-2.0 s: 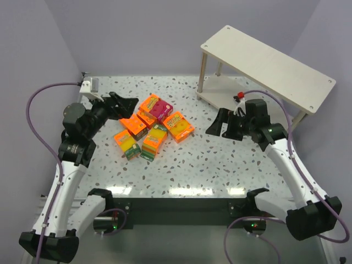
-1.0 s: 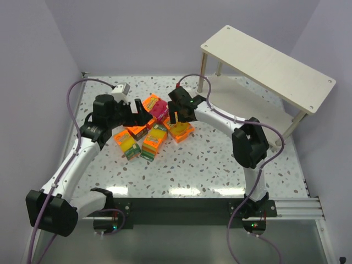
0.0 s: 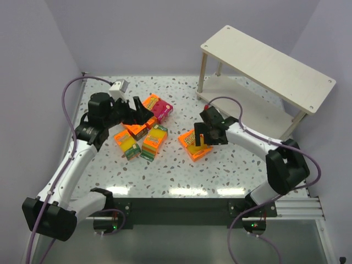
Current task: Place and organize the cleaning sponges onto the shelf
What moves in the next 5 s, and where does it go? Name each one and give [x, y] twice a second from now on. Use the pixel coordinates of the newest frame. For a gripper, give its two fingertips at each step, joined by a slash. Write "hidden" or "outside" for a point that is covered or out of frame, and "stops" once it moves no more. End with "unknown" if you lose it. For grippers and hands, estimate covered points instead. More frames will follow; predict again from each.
orange box with yellow sponge: [195, 144] [195, 144] [195, 144] [195, 144] [194, 145] [196, 147] [197, 147] [200, 147] [201, 147] [206, 134] [211, 93]
robot's left gripper: [138, 112]/[153, 114] [172, 138]/[172, 138] [172, 151]/[172, 151] [180, 144]/[180, 144] [178, 136]/[178, 136] [197, 132]/[197, 132] [177, 115]/[188, 115] [180, 153]/[192, 152] [183, 154]/[192, 152] [188, 147]/[190, 146] [195, 101]/[196, 100]
robot's right gripper: [199, 145]/[217, 143] [212, 145]/[214, 145] [220, 139]/[220, 139] [214, 140]/[214, 140] [209, 150]/[209, 150] [201, 157]/[201, 157] [206, 145]/[220, 145] [218, 133]/[238, 136] [222, 131]/[242, 135] [229, 125]/[249, 130] [237, 120]/[259, 125]

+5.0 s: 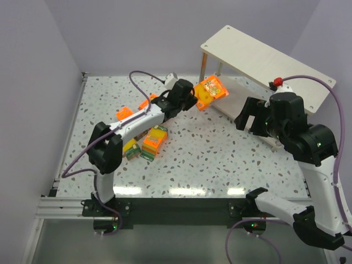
orange box with yellow sponge: [211, 92] [220, 88] [220, 86] [219, 85] [218, 88] stops
orange and green sponge multipack: [132, 123] [132, 123] [132, 123] [132, 123] [132, 123] [132, 123] [132, 123] [132, 123] [134, 121] [139, 126] [141, 130]
robot's left gripper: [195, 101]/[196, 100] [207, 96]/[208, 95] [207, 95]/[208, 94] [207, 95]/[209, 93] [209, 94]/[212, 89] [186, 104]/[197, 96] [147, 129]/[147, 129] [141, 128]/[141, 128] [147, 135]/[147, 135] [141, 142]/[149, 140] [158, 154]/[166, 149]
robot's right gripper: [237, 120]/[259, 125] [246, 122]/[269, 128] [248, 126]/[269, 133] [247, 127]/[269, 134] [247, 127]/[269, 134] [240, 132]/[262, 138] [221, 138]/[238, 141] [217, 140]/[233, 142] stops

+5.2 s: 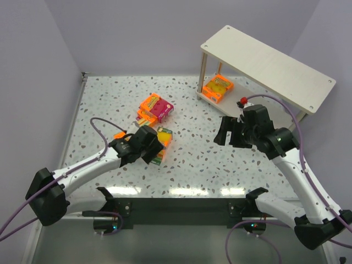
orange and green sponge multipack: [161, 145] [161, 145] [164, 142] [175, 127] [191, 75] [207, 47] [222, 34] [222, 37] [223, 38] [226, 39] [227, 40]
robot's left gripper: [156, 155]/[164, 148] [155, 156]/[160, 148] [160, 146]/[160, 146] [173, 143]/[173, 143] [185, 85]/[185, 85] [209, 48]/[209, 48] [216, 40]/[216, 40] [218, 42]/[218, 42] [219, 41]/[219, 41] [220, 41]/[220, 38] [211, 47]/[213, 40]
robot's right gripper: [216, 140]/[233, 142] [216, 140]/[234, 141] [216, 140]/[234, 141] [219, 137]/[238, 139] [234, 137]/[254, 141] [238, 140]/[258, 145] [238, 142]/[258, 146] [237, 141]/[256, 145] [235, 140]/[255, 144] stops

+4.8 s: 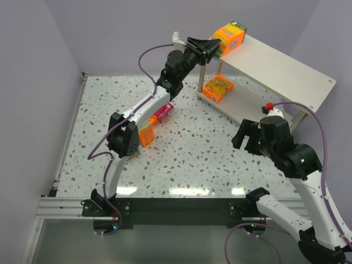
orange and green sponge multipack: [144, 133] [144, 133] [151, 137] [157, 142] [162, 145] [164, 147] [164, 147] [166, 148] [175, 151] [180, 152] [180, 152]
robot's left gripper: [218, 45]/[219, 40] [162, 49]/[166, 43] [135, 118]/[135, 118] [166, 137]/[166, 137] [162, 144]/[162, 144] [148, 159]/[148, 159] [147, 162]/[147, 162] [148, 154]/[148, 154] [163, 142]/[163, 142] [187, 128]/[187, 128] [167, 124]/[174, 121]
robot's right gripper: [233, 140]/[253, 144] [229, 140]/[248, 144] [223, 140]/[242, 143] [220, 140]/[239, 143] [218, 141]/[236, 143] [204, 137]/[208, 137] [180, 133]/[180, 133] [169, 142]/[169, 142] [175, 163]/[175, 163] [182, 161]/[182, 161] [193, 158]/[203, 155]

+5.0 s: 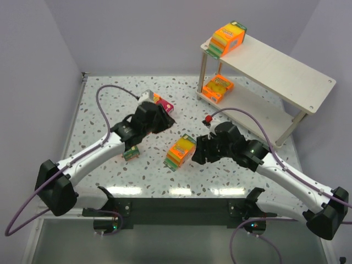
orange and green sponge multipack: [180, 152] [180, 152] [182, 151] [185, 149] [204, 104] [242, 60] [250, 54] [251, 48] [250, 47] [249, 53] [249, 54]
robot's left gripper: [167, 124]/[174, 121] [166, 156]/[173, 150] [172, 156]/[176, 152] [177, 150]/[177, 150] [189, 108]/[189, 108] [229, 66]/[229, 66] [241, 50]/[241, 50] [240, 52]/[240, 52] [239, 53]/[239, 53] [239, 51]/[240, 49] [207, 63]/[210, 59]
robot's right gripper: [193, 158]/[203, 155] [198, 156]/[209, 153] [202, 156]/[213, 154] [209, 154]/[218, 153] [240, 151]/[246, 152] [249, 155]/[255, 156] [247, 155]/[253, 156] [246, 154]/[252, 155] [246, 154]/[252, 155] [245, 153]/[252, 155] [241, 153]/[249, 154]

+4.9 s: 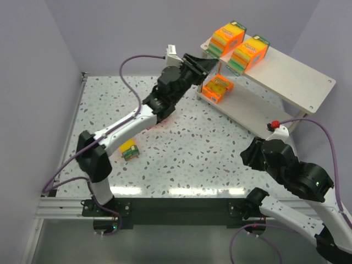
orange and green sponge multipack: [127, 145] [127, 145] [127, 145] [136, 141] [137, 139] [137, 139] [137, 139] [139, 138] [141, 138] [147, 142] [140, 141]
robot's left gripper: [213, 64]/[216, 59] [128, 113]/[128, 113] [108, 145]/[108, 145] [137, 154]/[137, 154] [150, 134]/[150, 134] [122, 132]/[129, 130] [123, 136]/[129, 135] [129, 132]/[132, 132] [131, 131]/[132, 131] [140, 134]/[140, 134] [162, 131]/[162, 131]
robot's right gripper: [242, 153]/[250, 154] [225, 153]/[228, 152] [213, 151]/[215, 151] [212, 151]/[214, 151] [210, 150]/[212, 150] [207, 151]/[215, 150] [207, 151]/[215, 150] [207, 152]/[215, 150] [208, 152]/[216, 151] [211, 151]/[219, 150] [223, 149]/[231, 149]

